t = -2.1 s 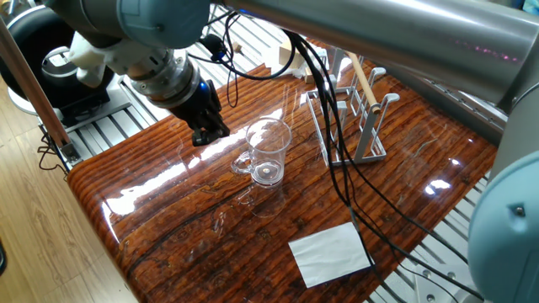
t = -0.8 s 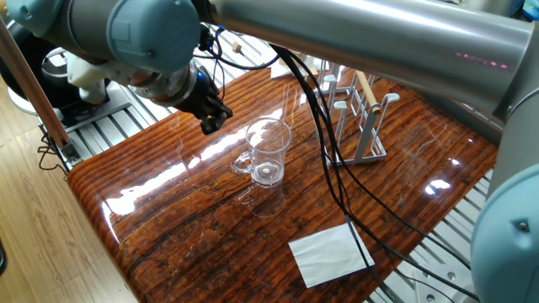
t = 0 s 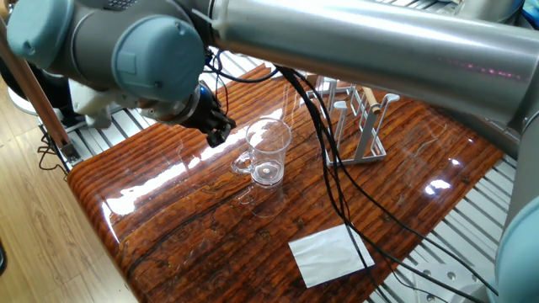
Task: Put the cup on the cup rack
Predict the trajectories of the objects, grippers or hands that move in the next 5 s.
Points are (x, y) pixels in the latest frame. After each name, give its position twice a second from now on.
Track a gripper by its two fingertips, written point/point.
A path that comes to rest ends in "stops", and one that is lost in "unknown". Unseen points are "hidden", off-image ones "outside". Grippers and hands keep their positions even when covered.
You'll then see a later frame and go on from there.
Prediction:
gripper: (231, 127)/(231, 126) (234, 130)/(233, 129) (233, 140)/(233, 139) (241, 147)/(241, 146) (246, 143)/(245, 142) (246, 131)/(245, 130) (246, 127)/(246, 127) (247, 135)/(246, 135) (248, 140)/(245, 137) (248, 144)/(241, 137) (248, 149)/(237, 137)

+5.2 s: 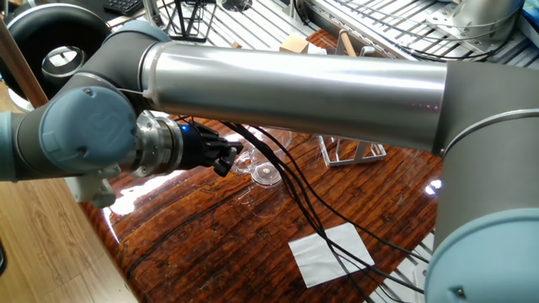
gripper: (247, 150)/(237, 138) (247, 156)/(232, 140) (246, 159)/(227, 139) (244, 161)/(221, 138) (243, 164)/(216, 137) (241, 166)/(214, 140) (244, 169)/(220, 144) (246, 171)/(224, 146) stops

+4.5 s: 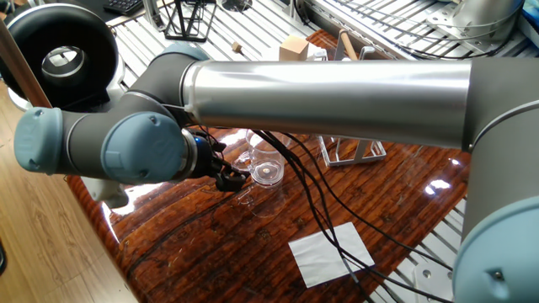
gripper: (246, 175)/(225, 149) (249, 174)/(228, 148) (251, 175)/(230, 150) (252, 175)/(232, 151) (252, 175)/(234, 153) (251, 175)/(235, 154) (251, 177)/(235, 156) (250, 176)/(235, 156) (251, 177)/(236, 157) (256, 173)/(241, 154) (258, 171)/(242, 152)

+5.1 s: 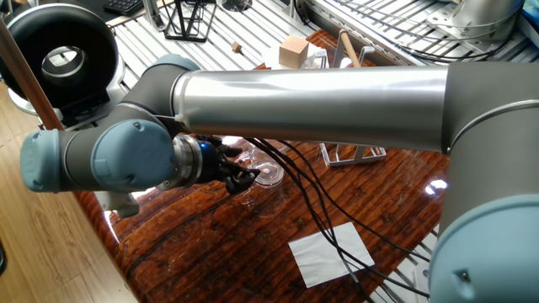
clear glass mug: (265, 154) (265, 154) (265, 154) (265, 154) (265, 154) (266, 160) (267, 163) (264, 159) (258, 155) (248, 151) (239, 150)
gripper: (258, 171)/(242, 151) (259, 169)/(243, 149) (256, 170)/(240, 150) (255, 171)/(240, 152) (255, 172)/(241, 154) (252, 165)/(250, 161) (253, 161)/(253, 161) (250, 156)/(249, 155) (239, 151)/(239, 151) (228, 148)/(227, 147) (225, 139)/(225, 138)

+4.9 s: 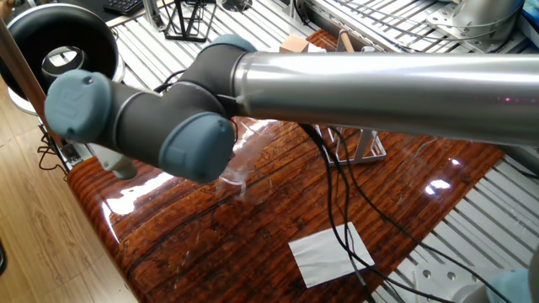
clear glass mug: (241, 149) (234, 152) (231, 151) (230, 148) (226, 144) (223, 141) (222, 139) (222, 137) (217, 137) (210, 141) (210, 143)
gripper: (225, 142)/(224, 141) (225, 137)/(225, 137) (227, 135)/(227, 134) (229, 129)/(229, 129) (224, 125)/(224, 124) (222, 122)/(222, 122) (222, 120)/(221, 120) (222, 120)/(222, 119) (219, 119)/(219, 119) (209, 123)/(209, 123) (210, 126)/(210, 126)

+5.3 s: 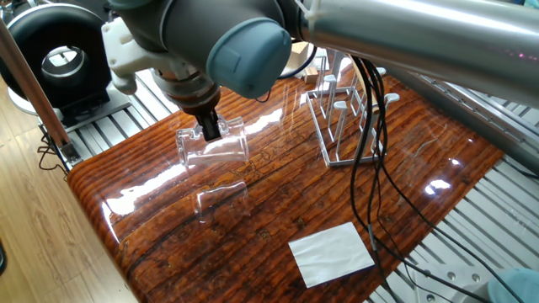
clear glass mug: (212, 143) (213, 145) (214, 143) (223, 130) (232, 119) (241, 116) (244, 111) (235, 106) (224, 105) (215, 108) (218, 115)
gripper: (213, 125)/(213, 125) (214, 127)/(214, 126) (214, 127)/(214, 126) (219, 116)/(219, 116) (228, 104)/(228, 103) (238, 102)/(238, 102) (241, 99)/(241, 98) (232, 90)/(232, 89) (220, 89)/(220, 89) (212, 91)/(212, 91) (212, 99)/(212, 99)

